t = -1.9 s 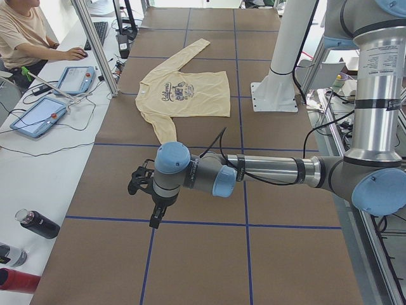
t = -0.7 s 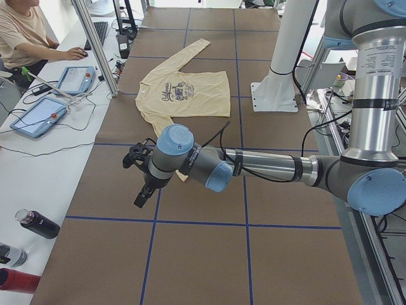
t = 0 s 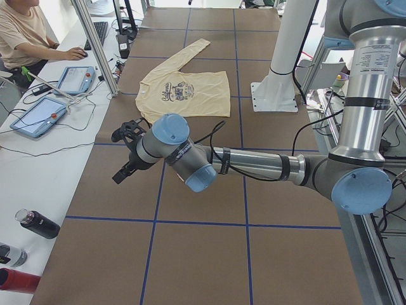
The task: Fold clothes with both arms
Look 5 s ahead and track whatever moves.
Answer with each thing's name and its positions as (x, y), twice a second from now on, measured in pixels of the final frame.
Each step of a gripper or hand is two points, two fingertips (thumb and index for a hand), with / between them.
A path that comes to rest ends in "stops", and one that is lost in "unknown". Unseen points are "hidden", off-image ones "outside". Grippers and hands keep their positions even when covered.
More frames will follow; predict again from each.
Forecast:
robot's right gripper: (189, 7)/(186, 1) (191, 26)/(189, 21) (199, 34)/(197, 29) (201, 39)/(199, 34) (201, 41)/(200, 36) (202, 42)/(200, 38) (201, 42)/(201, 39) (201, 41)/(200, 40) (198, 39)/(198, 39) (187, 34)/(187, 34) (173, 40)/(173, 40)

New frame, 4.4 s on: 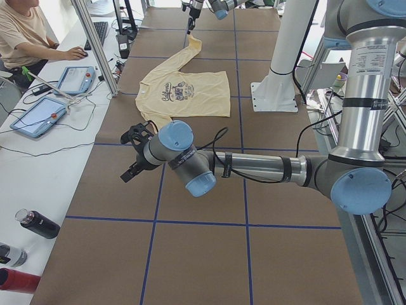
robot's left gripper: (126, 177)/(144, 162) (126, 178)/(144, 163) (126, 179)/(143, 163) (126, 179)/(143, 163) (126, 179)/(144, 164) (126, 180)/(144, 165) (129, 180)/(145, 164) (140, 175)/(153, 159) (158, 180)/(167, 163) (173, 180)/(179, 165) (177, 181)/(180, 172)
robot's right gripper: (189, 35)/(189, 35) (175, 38)/(175, 38) (164, 59)/(164, 59) (157, 78)/(157, 78) (159, 92)/(159, 92) (161, 98)/(161, 96) (158, 95)/(160, 87) (162, 71)/(164, 63) (176, 46)/(176, 39) (184, 38)/(182, 32) (184, 38)/(182, 31)

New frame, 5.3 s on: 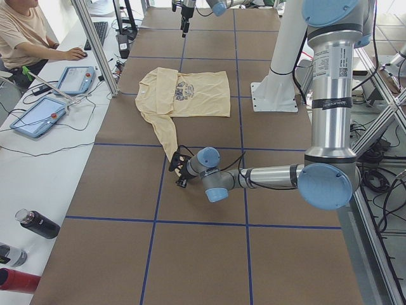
robot's left gripper: (178, 182)/(180, 173) (180, 181)/(182, 173) (181, 180)/(184, 174) (182, 178)/(183, 176) (181, 168)/(181, 168) (166, 132)/(166, 131) (160, 98)/(160, 98) (159, 79)/(159, 79) (163, 70)/(163, 70) (164, 67)/(164, 67) (165, 66)/(165, 63)

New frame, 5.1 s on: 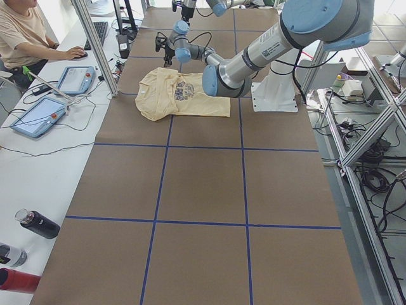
green-handled reacher stick: (48, 85) (48, 85) (48, 85) (48, 85) (41, 74) (29, 56) (30, 44) (36, 40) (35, 40) (34, 39) (30, 36)
human hand on the right: (81, 51)/(85, 53) (49, 33)/(53, 32) (18, 15)/(20, 12) (16, 24)/(19, 24) (22, 41)/(26, 45) (26, 57)/(29, 61) (23, 56)/(26, 60) (18, 48)/(20, 52) (17, 49)/(19, 53) stops
human hand on the left: (56, 48)/(60, 46) (55, 48)/(59, 47) (55, 49)/(59, 49) (53, 51)/(57, 51) (47, 51)/(52, 51) (38, 50)/(43, 50) (37, 44)/(41, 45) (39, 37)/(42, 40) (37, 37)/(41, 39) (36, 36)/(39, 38) (31, 33)/(35, 36)
robot's left gripper: (165, 66)/(165, 62) (170, 78)/(172, 66) (183, 95)/(188, 82) (204, 108)/(206, 96) (224, 116)/(225, 103) (229, 117)/(229, 107) (229, 116)/(229, 108) (227, 116)/(227, 108) (226, 118)/(226, 111) (226, 115)/(227, 112) (226, 111)/(226, 111)
robot's right gripper: (184, 38)/(182, 32) (185, 39)/(184, 33) (195, 50)/(196, 44) (215, 58)/(216, 52) (219, 59)/(220, 53) stops

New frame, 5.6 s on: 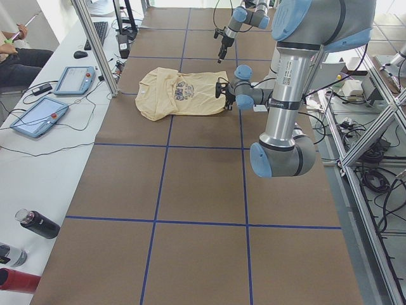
yellow long-sleeve shirt: (180, 94) (180, 94) (180, 94) (180, 94) (180, 94) (180, 94) (186, 92) (198, 90) (205, 90) (208, 93) (204, 94)
green-handled reacher stick: (23, 30) (29, 44) (35, 58) hidden hidden hidden hidden hidden hidden hidden hidden
human hand on the right: (13, 46)/(16, 51) (19, 54)/(22, 58) (24, 61)/(28, 64) outside outside outside outside outside outside outside outside
human hand on the left: (23, 27)/(27, 30) (29, 38)/(34, 40) (35, 49)/(41, 49) outside outside outside outside outside outside outside outside
robot's left gripper: (225, 109)/(225, 108) (224, 108)/(224, 107) (224, 107)/(224, 107) (224, 107)/(224, 107) (224, 107)/(224, 107) (224, 107)/(224, 107) (224, 105)/(224, 105) (235, 88)/(235, 88) (257, 80)/(257, 80) (229, 91)/(229, 90) (201, 92)/(201, 91)
robot's right gripper: (219, 63)/(219, 57) (220, 67)/(220, 62) (222, 71)/(222, 66) (225, 73)/(225, 69) (227, 75)/(226, 71) (226, 74)/(226, 74) (223, 70)/(223, 70) (235, 56)/(235, 56) (255, 44)/(255, 44) (230, 53)/(230, 53) (205, 48)/(205, 48)

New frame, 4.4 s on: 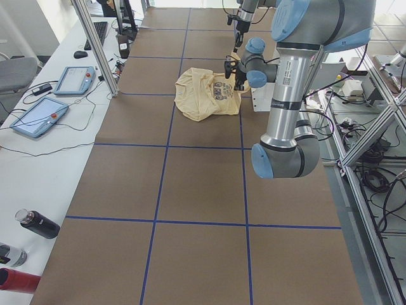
yellow long-sleeve shirt: (208, 93) (204, 94) (200, 94) stops
robot's left gripper: (235, 90)/(235, 89) (204, 91)/(204, 91) (194, 95)/(194, 95) (188, 103)/(188, 103) (182, 104)/(182, 104) (179, 103)/(180, 97) (190, 107)/(192, 94) (216, 114)/(217, 101) (228, 113)/(228, 103) (220, 112)/(220, 104) (217, 112)/(217, 104)
robot's right gripper: (235, 52)/(235, 52) (208, 49)/(208, 49) (195, 54)/(195, 54) (187, 62)/(187, 62) (182, 62)/(182, 62) (178, 65)/(181, 59) (181, 60)/(182, 52) (183, 57)/(184, 49) stops

